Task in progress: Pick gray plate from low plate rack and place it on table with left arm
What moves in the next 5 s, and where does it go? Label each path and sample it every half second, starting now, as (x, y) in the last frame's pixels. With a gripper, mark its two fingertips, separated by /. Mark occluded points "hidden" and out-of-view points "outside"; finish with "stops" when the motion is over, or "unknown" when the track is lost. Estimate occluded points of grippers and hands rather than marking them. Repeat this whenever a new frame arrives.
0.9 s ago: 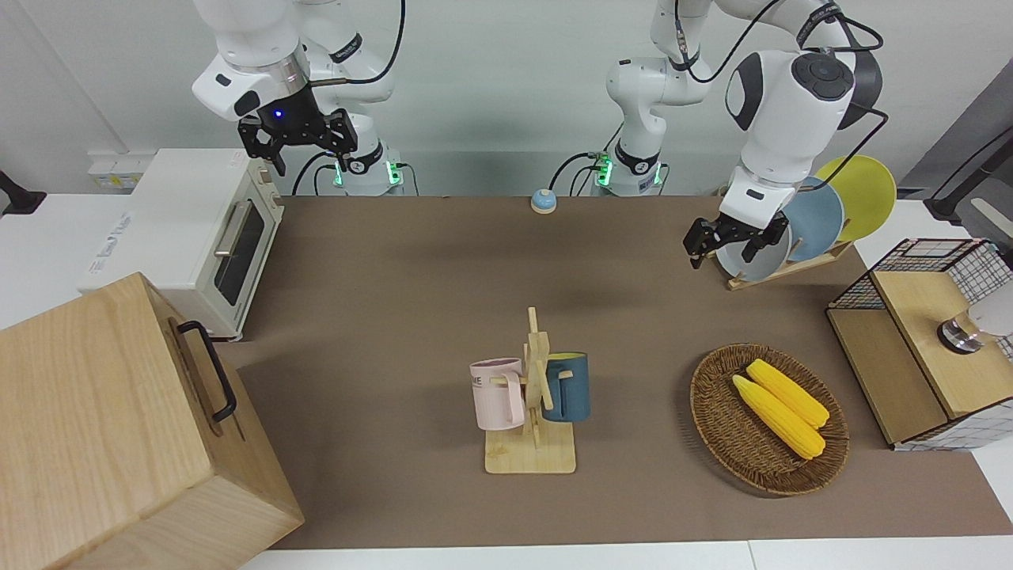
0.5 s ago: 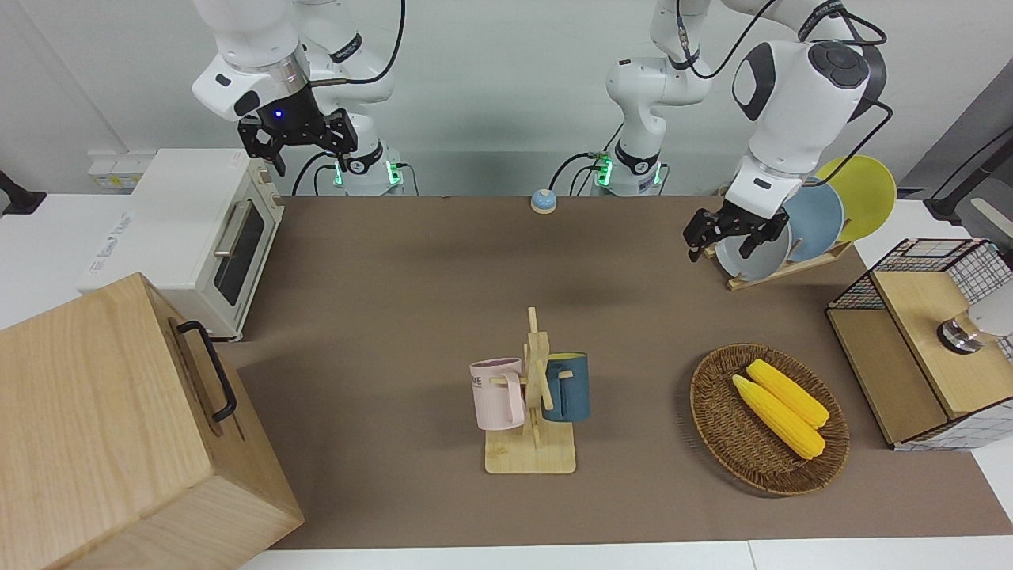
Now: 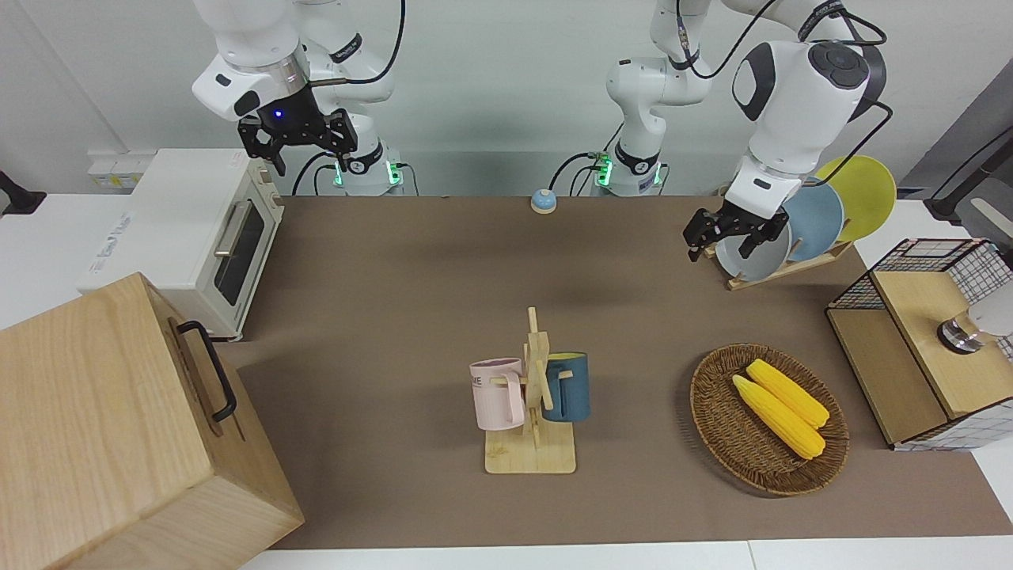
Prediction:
gray plate: (752, 242) (752, 242) (752, 242) (752, 242) (752, 242) (752, 241) (753, 240) (756, 239) (762, 235) (726, 234) (671, 251)
right gripper: (693, 260)/(742, 256) (720, 252)/(769, 245) (741, 241)/(783, 234) (751, 236)/(785, 226) (755, 231)/(782, 225) (755, 227)/(775, 222) (755, 222)/(767, 219) (757, 216)/(764, 215) (761, 211)/(767, 209) (738, 205)/(743, 208) (696, 226)/(700, 231)

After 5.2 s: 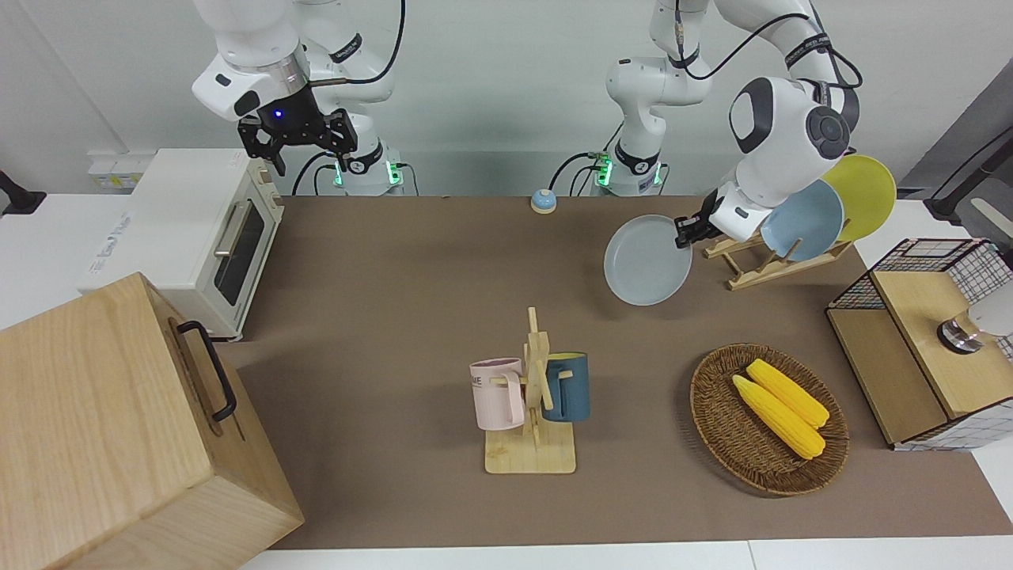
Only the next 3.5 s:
gray plate: (647, 260) (632, 269) (630, 273) (630, 279) stops
right gripper: (677, 238)/(681, 242) (659, 248)/(662, 254) (656, 252)/(658, 259) (658, 256)/(662, 264) (681, 262)/(702, 263) (707, 264)/(749, 257) (719, 260)/(770, 254) (710, 260)/(761, 255)

